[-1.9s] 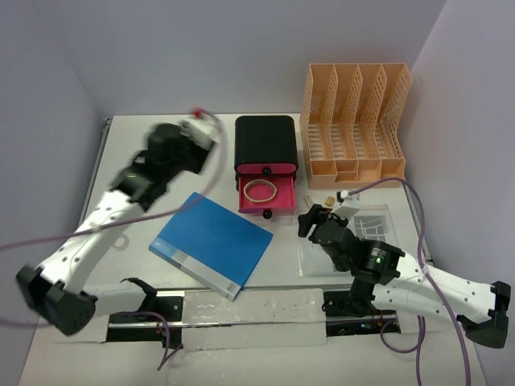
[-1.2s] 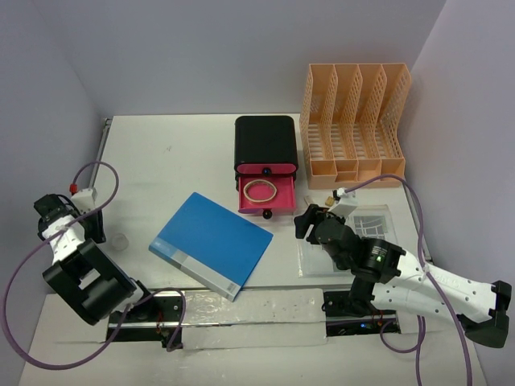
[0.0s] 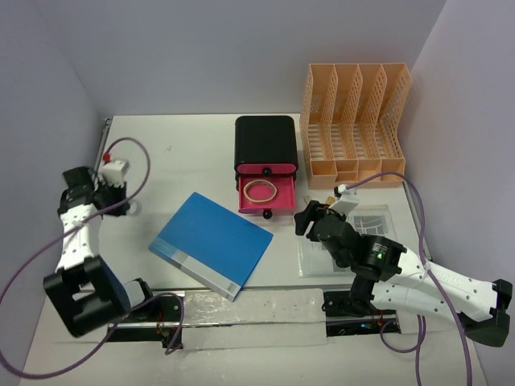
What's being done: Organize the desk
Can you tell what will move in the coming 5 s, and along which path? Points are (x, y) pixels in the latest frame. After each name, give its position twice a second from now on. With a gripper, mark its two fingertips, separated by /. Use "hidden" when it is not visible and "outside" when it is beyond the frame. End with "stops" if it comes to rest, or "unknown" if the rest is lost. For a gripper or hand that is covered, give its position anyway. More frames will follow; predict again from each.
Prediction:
clear tape roll: (131, 207) (233, 175) hidden hidden hidden hidden (259, 192) (259, 191) (259, 186) (258, 181) hidden
beige tape ring: (260, 191) (260, 191) (260, 191) (260, 191) (260, 191) (260, 191) (260, 191) (260, 190) (260, 184) (260, 179) hidden
pink middle drawer: (267, 195) (267, 195) (267, 195) (267, 195) (267, 195) (267, 195) (267, 195) (267, 194) (267, 190) (266, 186) (265, 180)
robot's left gripper: (129, 205)/(129, 205) (241, 173)/(241, 173) (255, 183)/(255, 183) (257, 182)/(257, 182) (256, 181)/(259, 186) (247, 161)/(254, 170) (140, 179)/(161, 187) (130, 205)/(153, 210) stops
robot's right gripper: (296, 214)/(315, 217) (300, 215)/(319, 219) (307, 214)/(326, 220) (313, 214)/(331, 221) (312, 216)/(331, 223) (292, 223)/(312, 224) (266, 220)/(284, 220) (258, 218)/(271, 217) (262, 209)/(271, 209) (262, 198)/(270, 198) (261, 181)/(269, 182)

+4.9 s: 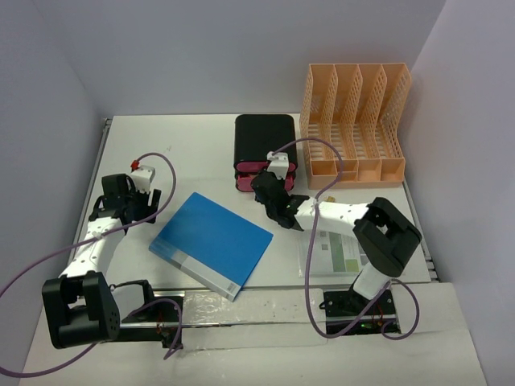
pink bottom drawer: hidden (264, 186) (264, 186) (264, 185) (266, 184) (267, 185) (268, 192) (267, 199) stops
robot's right gripper: (261, 186)/(269, 186) (257, 176)/(273, 177) (258, 187)/(275, 189) (257, 185)/(269, 186) (261, 185)/(271, 187) (264, 186)/(272, 187) (264, 199)/(272, 200) (264, 213)/(272, 214) (257, 218)/(278, 216) (329, 192)/(345, 201) (331, 199)/(345, 207)

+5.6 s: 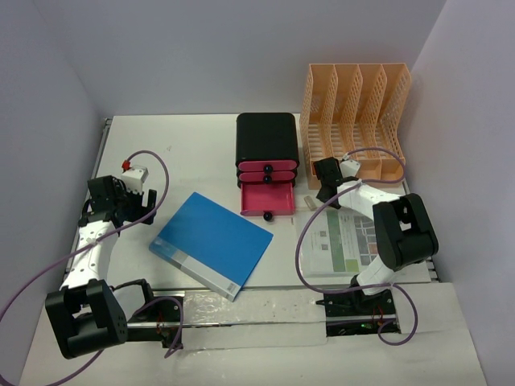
robot's right gripper: (327, 198)/(334, 202) (328, 200)/(335, 203) (325, 200)/(337, 206) (327, 201)/(336, 206) (332, 202)/(333, 203) (331, 202)/(334, 203) (328, 196)/(330, 198) (275, 197)/(278, 197) (251, 200)/(254, 199) (246, 202)/(261, 200) (298, 193)/(312, 197)

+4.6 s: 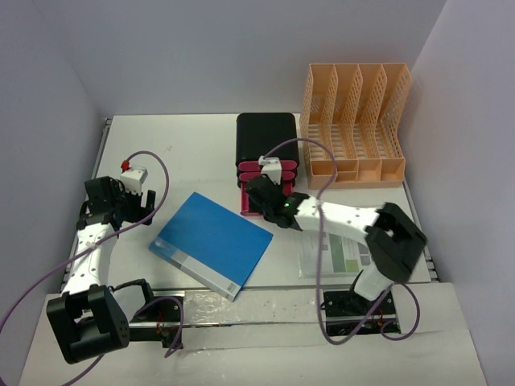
pink bottom drawer: (267, 199) (267, 199) (267, 199) (267, 199) (267, 199) (267, 199) (267, 199) (267, 198) (266, 197) (266, 193) (267, 187)
robot's right gripper: (253, 200)/(269, 199) (303, 199)/(317, 203) (305, 204)/(319, 207) (311, 206)/(315, 207) (291, 195)/(295, 196) (274, 198)/(278, 198) (270, 198)/(283, 198) (276, 211)/(283, 212) (267, 218)/(273, 220) (272, 204)/(278, 206) (275, 191)/(280, 194)

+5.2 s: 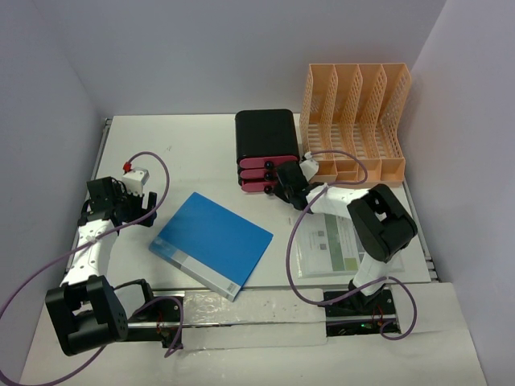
blue folder: (212, 244) (212, 244) (212, 244) (212, 244) (212, 244) (212, 244) (210, 242) (206, 226) (202, 209) (201, 201) (200, 194)
robot's left gripper: (133, 208)/(156, 214) (133, 208)/(156, 214) (133, 208)/(156, 215) (134, 213)/(157, 219) (136, 222)/(158, 228) (137, 225)/(158, 231) (138, 224)/(158, 231) (134, 214)/(155, 220) (124, 190)/(146, 191) (138, 198)/(154, 193) (146, 201)/(158, 192)
robot's right gripper: (276, 187)/(280, 191) (276, 180)/(280, 183) (278, 184)/(283, 188) (248, 233)/(260, 231) (254, 268)/(264, 272) (235, 280)/(242, 285) (231, 278)/(234, 282) (226, 261)/(226, 261) (216, 232)/(216, 232) (211, 224)/(211, 224) (210, 217)/(210, 217)

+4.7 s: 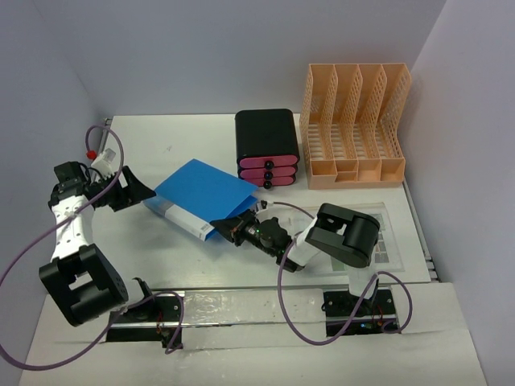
blue folder: (200, 199) (200, 192) (197, 190) (194, 193) (185, 196) (170, 183) (160, 172) (159, 172) (158, 168) (173, 164) (199, 160)
robot's left gripper: (140, 199)/(155, 193) (151, 206)/(161, 195) (157, 207)/(164, 193) (168, 199)/(170, 194) (165, 194)/(166, 193) (151, 182)/(152, 182) (145, 174)/(146, 173) (148, 178)/(149, 177) (149, 173)/(150, 172) (153, 172)/(154, 171) (143, 168)/(158, 163)
robot's right gripper: (211, 222)/(211, 222) (207, 214)/(207, 214) (202, 210)/(202, 210) (199, 216)/(199, 216) (198, 240)/(201, 243) (181, 234)/(197, 229) (155, 222)/(170, 212) (151, 210)/(166, 201) (160, 198)/(174, 190) (166, 195)/(172, 191) (201, 186)/(204, 185)

